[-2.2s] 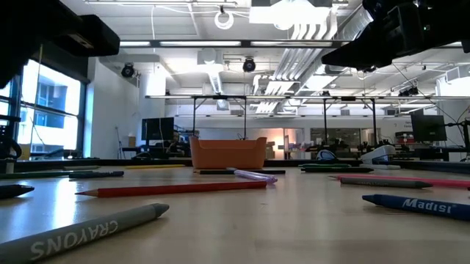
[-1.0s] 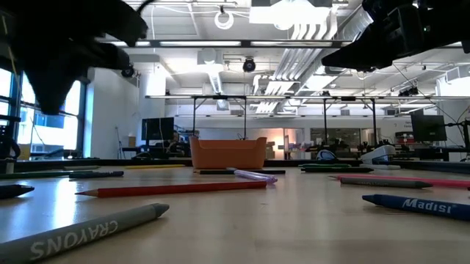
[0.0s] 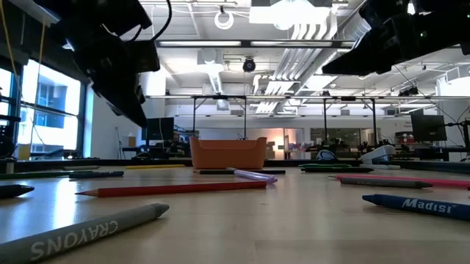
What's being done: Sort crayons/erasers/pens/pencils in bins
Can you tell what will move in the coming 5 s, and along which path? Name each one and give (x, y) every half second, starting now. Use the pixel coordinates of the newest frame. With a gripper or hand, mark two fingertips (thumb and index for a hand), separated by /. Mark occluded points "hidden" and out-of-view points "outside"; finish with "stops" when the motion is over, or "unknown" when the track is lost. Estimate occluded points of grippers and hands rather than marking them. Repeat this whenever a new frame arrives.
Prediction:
dark crayon: (96, 175) (96, 175) (96, 175) (96, 175) (96, 175) (104, 172) (145, 146) (195, 110) (235, 112) (246, 143) hidden
robot's left gripper: (148, 126)/(148, 126) (161, 121)/(161, 121) (143, 135)/(143, 134) (106, 146)/(112, 143) (105, 173)/(111, 173) (112, 178)/(112, 178) (151, 148)/(151, 148) (213, 87)/(213, 87) (243, 109)/(243, 109) (248, 143)/(248, 143) (248, 143)/(249, 143)
robot's right gripper: (321, 71)/(321, 71) (317, 70)/(317, 70) (313, 81)/(313, 81) (310, 87)/(310, 87) (309, 87)/(309, 87) (309, 87)/(309, 87) (310, 87)/(310, 87) (303, 65)/(303, 65) (302, 66)/(302, 66) stops

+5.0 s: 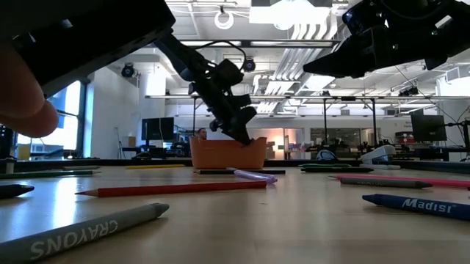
pink pencil: (405, 180) (405, 180) (405, 180) (405, 180) (405, 180) (405, 180) (405, 180) (405, 180) (407, 180) (408, 159) (424, 95)
hand on the left: (48, 123)/(34, 104) (51, 79)/(38, 53) outside outside outside outside outside outside outside outside outside
robot's left gripper: (248, 143)/(249, 143) (251, 122)/(252, 122) (256, 91)/(256, 91) (222, 69)/(222, 69) (186, 68)/(186, 68) (168, 73)/(168, 73) (169, 67)/(169, 67) stops
robot's right gripper: (302, 69)/(302, 69) (303, 70)/(303, 70) (303, 79)/(303, 79) (303, 85)/(303, 85) (320, 107)/(320, 107) (339, 139)/(339, 139) (372, 155)/(372, 155) (370, 180)/(374, 181) (375, 187)/(375, 187) (372, 159)/(374, 159) (396, 101)/(398, 103)

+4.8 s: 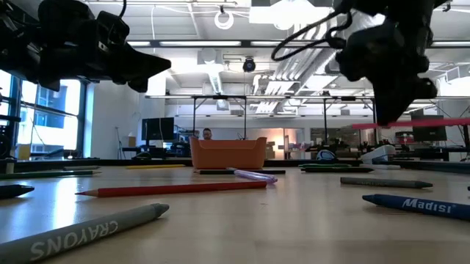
pink pencil: (414, 124) (438, 52) hidden hidden hidden hidden hidden hidden hidden hidden hidden
robot's left gripper: (171, 64)/(171, 64) (172, 66)/(172, 66) (172, 67)/(172, 67) (172, 72)/(172, 72) (172, 74)/(172, 73) (172, 73)/(172, 73) (172, 74)/(172, 74) (171, 85)/(171, 85) (176, 105)/(176, 105) (123, 122)/(123, 122) (118, 148)/(118, 148)
robot's right gripper: (381, 126)/(383, 127) (468, 42)/outside outside outside outside outside outside (334, 36)/(334, 36) (313, 64)/(313, 64) (307, 75)/(307, 75) (301, 70)/(301, 70)

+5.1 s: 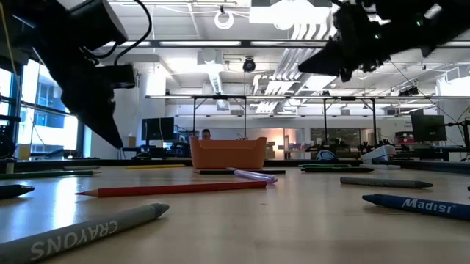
translucent purple pen: (254, 176) (254, 176) (254, 176) (255, 176) (259, 176) (255, 165) (203, 114) (177, 74) (191, 52) (199, 38) (199, 34)
robot's left gripper: (122, 147)/(122, 147) (127, 141)/(127, 141) (134, 146)/(134, 146) (141, 135)/(141, 135) (147, 121)/(147, 121) (146, 113)/(146, 113) (144, 111)/(144, 111) (155, 56)/(155, 56) (185, 40)/(183, 29) (205, 38)/(202, 21) (207, 25)/(206, 21)
robot's right gripper: (297, 69)/(297, 69) (264, 95)/(264, 95) (244, 129)/(245, 130) (254, 156)/(272, 161) (265, 181)/(281, 182) (275, 183)/(277, 183) (184, 126)/(186, 128) (202, 74)/(203, 76) (200, 55)/(200, 57) (199, 51)/(199, 53) (198, 48)/(199, 52)

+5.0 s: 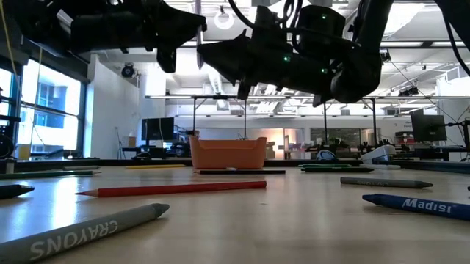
translucent purple pen: (199, 34) (176, 34) (104, 43) (19, 22) hidden hidden hidden hidden hidden hidden hidden
robot's left gripper: (207, 25)/(206, 21) (195, 30)/(195, 28) (133, 51)/(133, 50) outside outside outside outside outside (158, 30)/(158, 30) (162, 62)/(162, 62) (163, 71)/(163, 71)
robot's right gripper: (198, 48)/(199, 52) (194, 60)/(197, 74) (224, 122)/(225, 123) (264, 98)/(264, 98) (266, 88)/(266, 89) (266, 88)/(266, 88) (266, 89)/(266, 89) (271, 83)/(271, 83) (270, 87)/(270, 87) (270, 115)/(270, 115) (334, 117)/(338, 120)

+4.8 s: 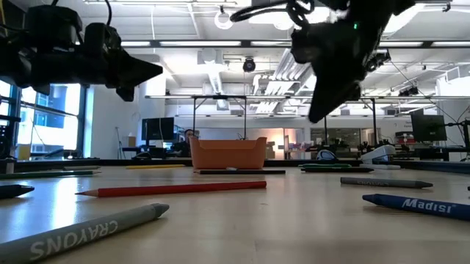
gray crayon: (386, 183) (386, 183) (386, 183) (386, 183) (333, 150) (264, 102) (233, 97) (228, 138) hidden hidden hidden
robot's left gripper: (163, 70)/(163, 70) (164, 70)/(164, 70) (164, 71)/(164, 71) (164, 71)/(164, 71) (164, 72)/(164, 72) (164, 72)/(164, 72) (164, 78)/(164, 78) (164, 82)/(164, 82) (163, 89)/(163, 89) stops
robot's right gripper: (312, 121)/(313, 123) (367, 147)/(374, 149) (382, 189)/(389, 187) (385, 196)/(387, 195) (345, 165)/(345, 165) (249, 91)/(250, 91) (231, 92)/(232, 93) (226, 138)/(227, 138) (228, 150)/(229, 150) (224, 141)/(228, 141) (211, 109)/(212, 109)

